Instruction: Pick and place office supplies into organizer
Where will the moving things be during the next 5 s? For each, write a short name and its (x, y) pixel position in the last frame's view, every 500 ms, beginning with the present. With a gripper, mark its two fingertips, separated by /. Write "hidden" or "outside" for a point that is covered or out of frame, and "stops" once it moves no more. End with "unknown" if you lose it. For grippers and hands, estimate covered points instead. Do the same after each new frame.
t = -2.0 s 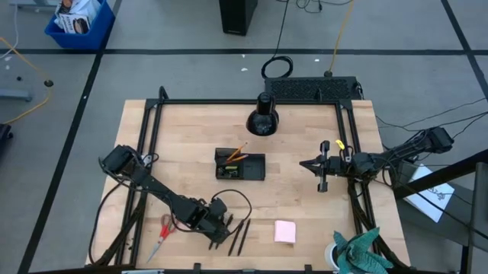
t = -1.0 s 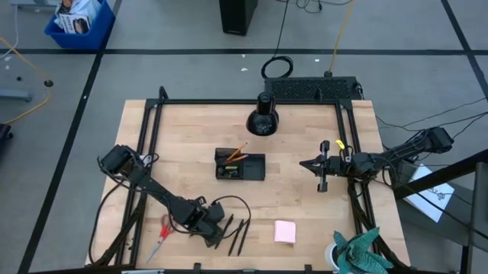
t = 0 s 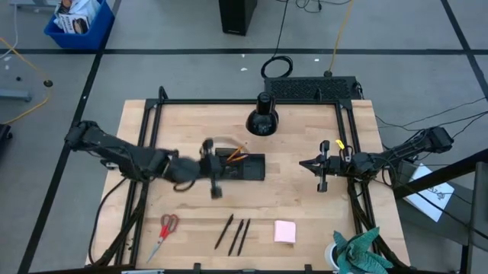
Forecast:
black pen: hidden hidden (230, 151) hidden hidden (226, 158) stops
robot's left gripper: (238, 163)/(239, 165) (243, 150)/(243, 152) (236, 146)/(236, 148) (239, 149)/(239, 150) (240, 150)/(240, 152) (240, 148)/(241, 153) (227, 137)/(229, 143) (224, 196)/(225, 203) (231, 221)/(233, 227) (227, 219)/(231, 225) (227, 219)/(231, 224)

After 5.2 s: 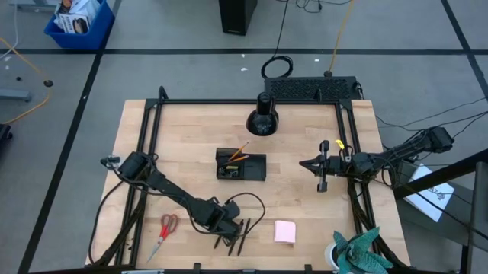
black pen: (223, 231) hidden hidden hidden (230, 151) (234, 151) hidden hidden hidden hidden (228, 158)
robot's left gripper: (227, 220)/(230, 225) (222, 221)/(222, 223) (226, 215)/(226, 216) (223, 182)/(224, 183) (229, 150)/(229, 151) (241, 150)/(241, 151) (243, 150)/(243, 151) (239, 151)/(239, 152) (239, 151)/(239, 152) (238, 150)/(239, 154) (236, 146)/(237, 151)

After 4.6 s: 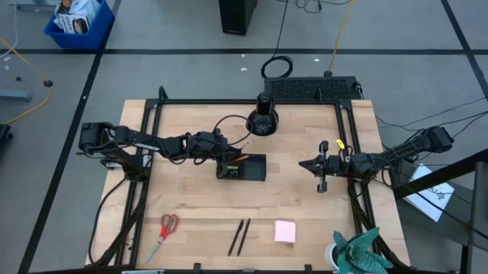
black pen: (236, 237) (236, 237) hidden hidden hidden (248, 242) (249, 242) (249, 242) (249, 242) hidden hidden
black pen: (244, 237) (244, 237) (244, 237) (244, 237) (249, 238) (263, 240) (272, 241) stops
robot's left gripper: (238, 150)/(239, 154) (233, 145)/(235, 149) (235, 201)/(236, 206) (237, 230)/(238, 235) (236, 231)/(238, 236) (237, 231)/(238, 236) (233, 226)/(235, 231) (223, 220)/(225, 225) (247, 239)/(247, 244) (258, 244)/(258, 244) (251, 244)/(251, 245)

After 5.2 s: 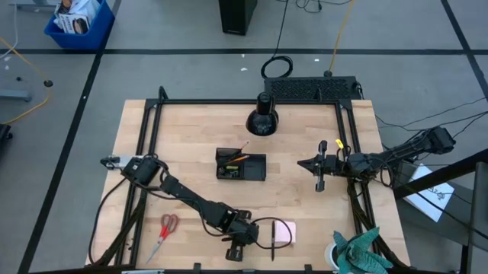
robot's left gripper: (246, 242)/(246, 242) (245, 245)/(245, 245) (232, 252)/(232, 252) (220, 252)/(220, 252) (213, 254)/(213, 254) (227, 252)/(227, 253) (235, 228)/(236, 231) (232, 227)/(234, 241) (221, 229)/(223, 242) (224, 236)/(224, 239) (236, 217)/(236, 219)

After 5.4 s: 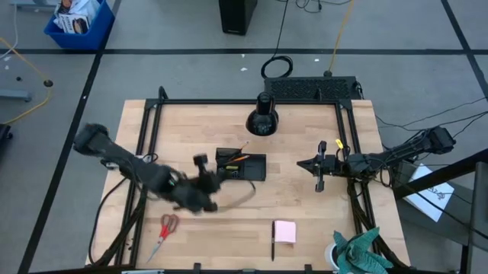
robot's left gripper: (228, 175)/(228, 176) (232, 149)/(232, 150) (235, 150)/(235, 151) (235, 148)/(235, 150) (236, 144)/(237, 151) (234, 185)/(233, 190) (228, 208)/(228, 208) (232, 222)/(232, 223) (238, 207)/(238, 208) (241, 202)/(241, 203) (243, 205)/(243, 205)
robot's right gripper: (298, 164)/(298, 163) (298, 163)/(298, 163) (298, 163)/(298, 162) (298, 163)/(298, 162) (298, 163)/(298, 162) (298, 163)/(298, 163) (298, 163)/(298, 163) (298, 164)/(298, 163) (298, 164)/(298, 163) (295, 168)/(295, 168) (289, 196)/(288, 196)

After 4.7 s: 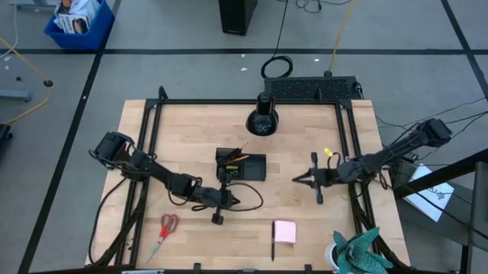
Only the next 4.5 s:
black pen: (273, 241) (273, 241) (273, 241) (273, 241) (266, 236) (250, 228) hidden hidden hidden (232, 216)
robot's left gripper: (241, 202)/(241, 202) (244, 205)/(244, 205) (248, 199)/(248, 199) (245, 194)/(244, 194) (242, 197)/(242, 198) (240, 199)/(240, 201) (232, 205)/(232, 205) (232, 205)/(232, 205) (223, 204)/(223, 204) (239, 206)/(240, 208)
robot's right gripper: (292, 179)/(292, 179) (287, 205)/(286, 205) (281, 221)/(281, 221) (283, 251)/(283, 251) (271, 244)/(271, 244) (255, 228)/(255, 228) (260, 197)/(260, 197) (282, 188)/(282, 188) (290, 181)/(290, 181) (289, 177)/(289, 177)

